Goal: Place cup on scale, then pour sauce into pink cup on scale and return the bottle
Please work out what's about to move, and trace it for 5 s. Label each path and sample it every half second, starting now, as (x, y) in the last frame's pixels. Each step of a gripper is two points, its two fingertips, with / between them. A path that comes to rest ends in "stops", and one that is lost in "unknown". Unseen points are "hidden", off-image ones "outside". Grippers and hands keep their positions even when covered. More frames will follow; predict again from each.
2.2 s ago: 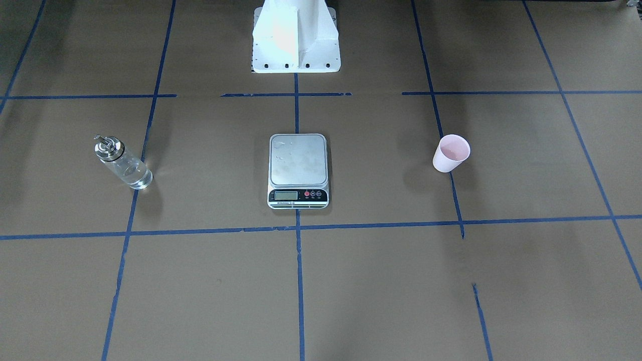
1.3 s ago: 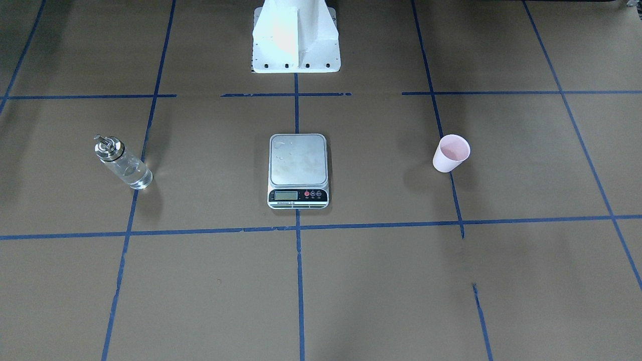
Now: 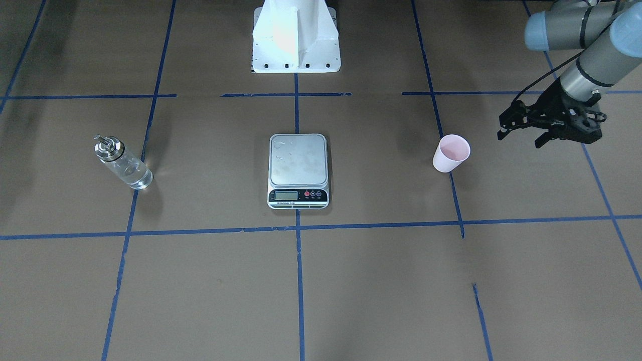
pink cup: (451, 153) (451, 153) (451, 153) (450, 151) (405, 149) (356, 147) (306, 145) (297, 147) (296, 149) stops
robot's left gripper: (532, 147)/(497, 139) (497, 148)/(464, 141) (483, 152)/(456, 147) (465, 152)/(464, 152) (436, 148)/(435, 148) (352, 140)/(351, 140) (318, 140)/(317, 140) (310, 141)/(309, 141) (309, 143)/(308, 143) (311, 148)/(309, 148) (311, 145)/(303, 145)

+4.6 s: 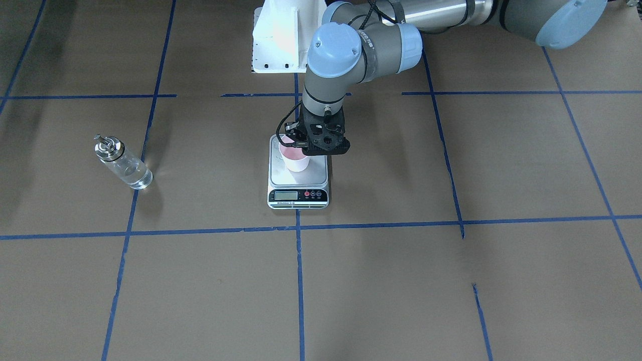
robot's left gripper: (311, 148)/(309, 149) (312, 141)/(298, 141) (332, 125)/(301, 122) (339, 125)/(307, 121) (344, 128)/(312, 124) (349, 132)/(318, 129) (389, 149)/(358, 147) (453, 154)/(421, 151) (472, 155)/(440, 150) stops
robot's right gripper: outside outside (26, 148)/outside (103, 133)/(74, 145) (150, 125)/(119, 136) (157, 127)/(120, 132) (144, 140)/(107, 141) (140, 152)/(102, 152) (143, 156)/(106, 155) (142, 161)/(105, 159) (148, 167)/(111, 165)

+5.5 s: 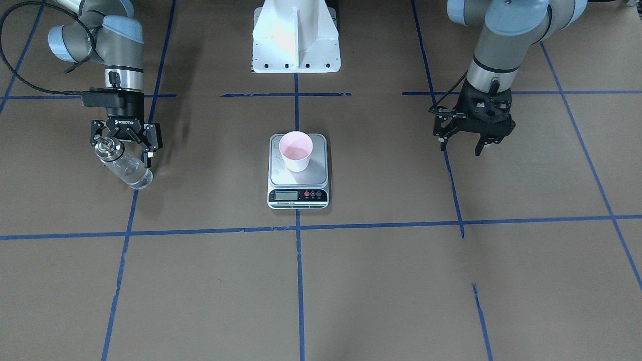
clear glass bottle with metal spout: (124, 163) (121, 163) (123, 162) (130, 161) (136, 161) (162, 159) (189, 158) (215, 158) (230, 158) stops
robot's left gripper: (475, 155)/(443, 150) (475, 155)/(443, 150) (475, 155)/(443, 150) (475, 155)/(443, 150) (475, 154)/(443, 150) (478, 152)/(445, 148) (483, 153)/(451, 149) (503, 155)/(470, 151) (518, 155)/(484, 150) (530, 156)/(495, 150) (532, 155)/(497, 150)
robot's right gripper: (147, 169)/(110, 167) (142, 175)/(107, 174) (142, 174)/(109, 174) (140, 176)/(114, 176) (154, 175)/(127, 175) (176, 172)/(147, 174) (211, 171)/(182, 171) (233, 170)/(208, 168) (230, 170)/(209, 167) (228, 167)/(211, 163) (227, 166)/(213, 161)

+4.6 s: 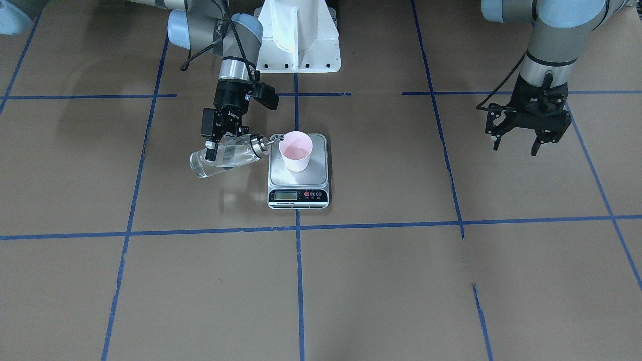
clear glass bottle with metal spout: (231, 155) (231, 155) (231, 155) (231, 154) (231, 152) (232, 151) (231, 148) (229, 145) (228, 142) (223, 139) (217, 136)
robot's right gripper: (227, 167)/(211, 162) (227, 166)/(214, 161) (223, 166)/(214, 161) (221, 166)/(215, 160) (218, 165)/(217, 161) (218, 164)/(219, 159) (216, 161)/(218, 156) (215, 159)/(219, 154) (214, 154)/(218, 148) (208, 150)/(211, 144) (206, 148)/(204, 141)

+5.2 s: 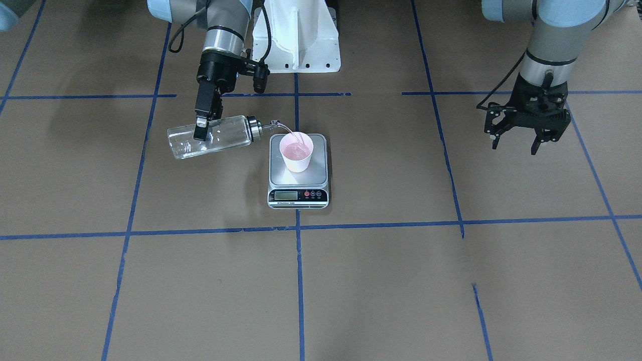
clear glass bottle with metal spout: (215, 135) (209, 135) (204, 135) (199, 135) (174, 143) (147, 152) (143, 156) (140, 159) stops
robot's right gripper: (205, 149)/(200, 143) (213, 150)/(195, 145) (234, 146)/(206, 147) (223, 148)/(195, 149) (180, 159)/(154, 157) (164, 167)/(138, 164) (156, 174)/(132, 170) (159, 173)/(126, 168) (163, 166)/(129, 161) (164, 144)/(129, 142) (150, 130)/(114, 129)

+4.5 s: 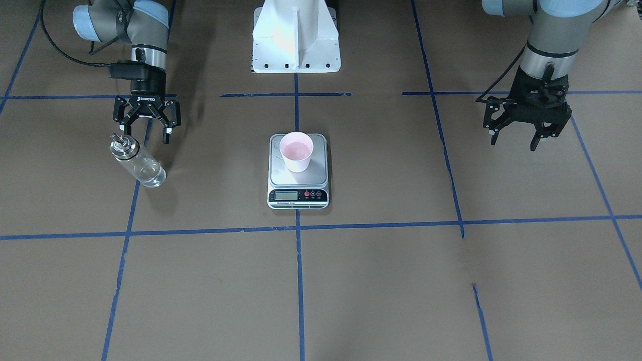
robot's left gripper: (530, 150)/(494, 145) (530, 151)/(494, 145) (529, 151)/(493, 145) (527, 150)/(491, 144) (551, 150)/(514, 141) outside/(608, 158) outside outside outside outside outside
robot's right gripper: (165, 144)/(129, 142) (150, 131)/(114, 129) (126, 134)/(89, 133) (83, 145)/(41, 146) (20, 151)/outside outside outside outside outside outside outside

